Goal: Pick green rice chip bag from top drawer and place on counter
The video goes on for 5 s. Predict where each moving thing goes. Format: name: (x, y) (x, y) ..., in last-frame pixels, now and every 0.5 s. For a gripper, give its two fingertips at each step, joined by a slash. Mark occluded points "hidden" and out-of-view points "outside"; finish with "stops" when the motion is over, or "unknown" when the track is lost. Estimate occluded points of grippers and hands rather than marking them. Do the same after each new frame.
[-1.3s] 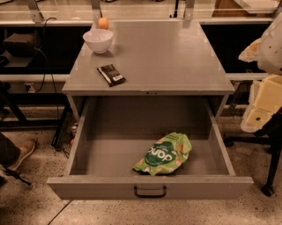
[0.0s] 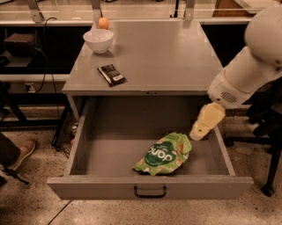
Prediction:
green rice chip bag: (165, 154) (165, 154) (165, 154) (165, 154) (165, 154) (165, 154) (165, 154) (161, 155) (159, 156) (167, 156) (175, 155)
robot gripper: (194, 138)/(204, 113) (187, 138)/(199, 119) (181, 139)/(194, 124) (174, 144)/(188, 130) (161, 156)/(178, 143) (153, 151)/(186, 148) (144, 146)/(193, 152) (146, 150)/(181, 157) (148, 152)/(176, 160) (159, 152)/(183, 157) (170, 151)/(189, 155)

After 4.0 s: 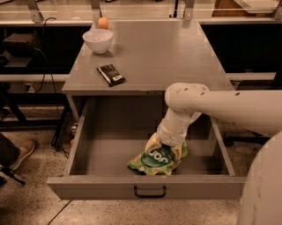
green rice chip bag: (159, 156) (167, 156) (175, 155) (190, 153) (218, 146) (220, 135) (222, 123) (209, 96) (196, 68) (184, 45) (175, 40)
robot gripper: (148, 152)/(176, 160) (159, 152)/(183, 157) (170, 151)/(189, 155) (186, 148)/(201, 151) (213, 140)/(222, 141) (216, 129)/(224, 130) (218, 119)/(226, 120) (206, 92)/(214, 92) (193, 65)/(202, 65) (182, 43)/(190, 43) (175, 38)/(183, 39)

